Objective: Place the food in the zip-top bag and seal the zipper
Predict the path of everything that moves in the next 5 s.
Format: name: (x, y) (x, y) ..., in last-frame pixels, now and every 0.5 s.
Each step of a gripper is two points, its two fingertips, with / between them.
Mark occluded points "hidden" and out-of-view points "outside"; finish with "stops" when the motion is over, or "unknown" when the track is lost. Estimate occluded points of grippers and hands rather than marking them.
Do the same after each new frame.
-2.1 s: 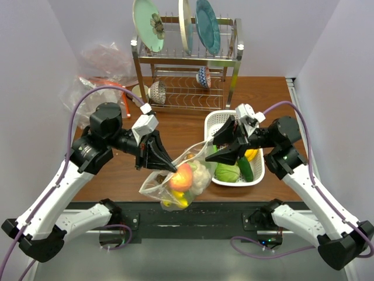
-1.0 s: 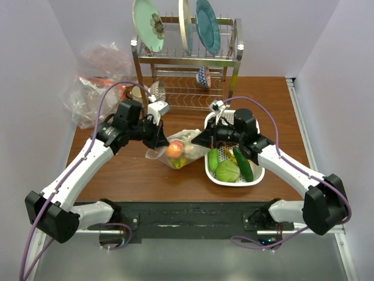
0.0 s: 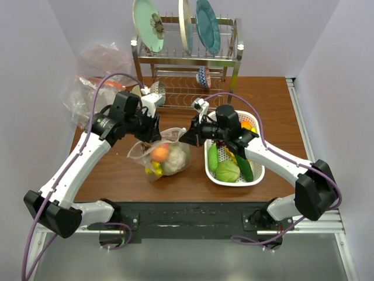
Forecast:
clear zip-top bag: (162, 154) (168, 162) (169, 162) (170, 162) (170, 162) (171, 163) (173, 164) stops
orange-red peach: (160, 152) (167, 164) (167, 163) (166, 163) (166, 163) (167, 164) (170, 166) stops
white cauliflower: (174, 159) (179, 159) (182, 159) (185, 159) (185, 159) (186, 160) (189, 159) (190, 159) (189, 159) (190, 160) (189, 163)
small yellow banana bunch: (155, 168) (170, 177) (170, 177) (171, 176) (171, 177) (172, 178) (176, 179) (177, 180) (177, 180) (177, 180) (175, 182)
robot's left gripper: (156, 135)/(161, 138) (167, 121)/(176, 128) (180, 125)/(184, 132) (184, 131)/(186, 135) (185, 133)/(185, 133) (185, 133)/(185, 133) (185, 134)/(185, 134) (185, 136)/(185, 136) (185, 138)/(185, 138) (184, 137)/(184, 137) (179, 143)/(179, 144)
robot's right gripper: (179, 139)/(179, 139) (181, 144)/(181, 144) (179, 143)/(179, 143) (179, 144)/(179, 144) (179, 145)/(179, 145) (183, 142)/(183, 142) (186, 140)/(188, 138) (186, 143)/(187, 139) (186, 142)/(186, 142) (191, 132)/(191, 132) (197, 123)/(200, 121)

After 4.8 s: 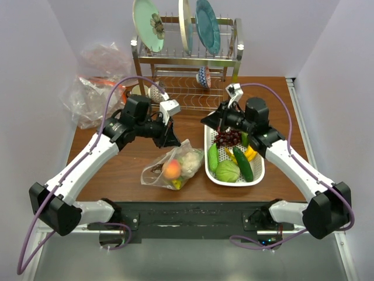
clear zip-top bag: (174, 166) (173, 166) (172, 164) (177, 155) (183, 147) (188, 142) (195, 136) (193, 133) (189, 123) (187, 116) (186, 137)
orange-red peach: (171, 169) (169, 169) (169, 167) (175, 156) (183, 147) (188, 141) (194, 134) (191, 130) (186, 113) (184, 108) (186, 134)
white cauliflower: (189, 163) (187, 163) (187, 162) (191, 153) (196, 147) (200, 140) (206, 138) (203, 140) (197, 132) (196, 126) (201, 137)
small yellow banana bunch: (175, 182) (173, 181) (173, 179) (176, 170) (177, 162) (180, 155) (187, 149) (183, 146) (178, 132) (177, 128) (181, 148)
white perforated basket: (234, 148) (234, 148) (234, 148) (234, 148) (234, 148) (234, 148) (242, 148) stops
green cabbage: (227, 172) (227, 172) (227, 172) (227, 172) (227, 172) (227, 172) (234, 170) stops
dark green cucumber: (244, 164) (244, 164) (244, 164) (244, 164) (244, 164) (244, 164) (251, 164) stops
light green gourd: (213, 158) (213, 158) (213, 158) (213, 158) (213, 158) (213, 158) (221, 155) stops
dark red grapes: (228, 138) (228, 138) (228, 138) (228, 138) (228, 138) (228, 138) (237, 137) (240, 136) stops
large yellow bananas: (245, 152) (245, 152) (245, 152) (245, 152) (245, 152) (245, 152) (254, 152) stops
robot's left gripper: (180, 143)/(180, 143) (179, 143)/(179, 144) (179, 144)/(179, 144) (179, 140)/(179, 140) (178, 139)/(178, 139) (176, 139)/(176, 139) (169, 138)/(169, 138) (158, 129)/(158, 129) (156, 101)/(156, 102) (150, 95)/(156, 96) (143, 102)/(150, 102)
robot's right gripper: (201, 120)/(201, 120) (185, 149)/(187, 141) (183, 148)/(183, 148) (193, 131)/(193, 131) (206, 123)/(206, 123) (215, 121)/(215, 121) (226, 114)/(226, 114) (219, 113)/(219, 113) (213, 100)/(213, 100) (207, 89)/(214, 88) (213, 92)/(228, 91)

